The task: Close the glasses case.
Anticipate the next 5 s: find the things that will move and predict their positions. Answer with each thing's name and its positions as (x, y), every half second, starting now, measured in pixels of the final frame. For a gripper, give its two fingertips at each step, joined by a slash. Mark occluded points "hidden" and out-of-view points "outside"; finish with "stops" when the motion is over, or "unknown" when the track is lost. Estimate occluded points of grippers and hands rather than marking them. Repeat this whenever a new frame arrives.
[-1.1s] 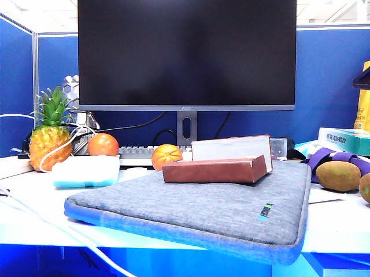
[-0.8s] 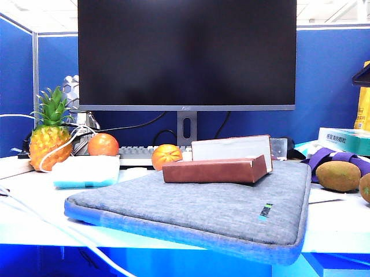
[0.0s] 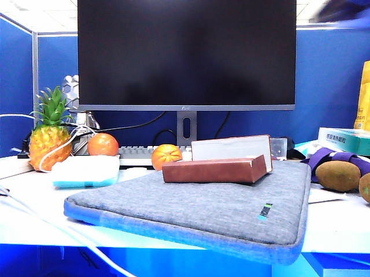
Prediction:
brown leather glasses case: (219, 161) (219, 161) (219, 161) (218, 161) (217, 161) (216, 161) (216, 161) (215, 164) (212, 170) stops
robot's left gripper: outside (22, 11)/outside (90, 66)/(110, 46) (102, 73)/(124, 55) (102, 73)/(124, 55) (100, 78)/(123, 60) (100, 79)/(123, 60) (100, 79)/(123, 61) (102, 80)/(124, 61) (69, 28)/(94, 15) outside
robot's right gripper: (325, 14)/(343, 19) (271, 60)/(283, 63) (255, 108)/(267, 111) (244, 130)/(255, 135) (226, 143)/(237, 151) (217, 117)/(227, 125) (241, 132)/(252, 135) (240, 145)/(252, 149) (219, 145)/(231, 155) (200, 63)/(221, 74) outside

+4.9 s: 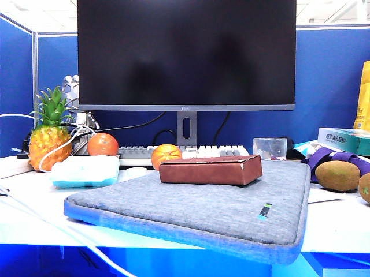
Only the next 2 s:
robot's right gripper: outside outside outside (363, 26)/outside (358, 66)/outside

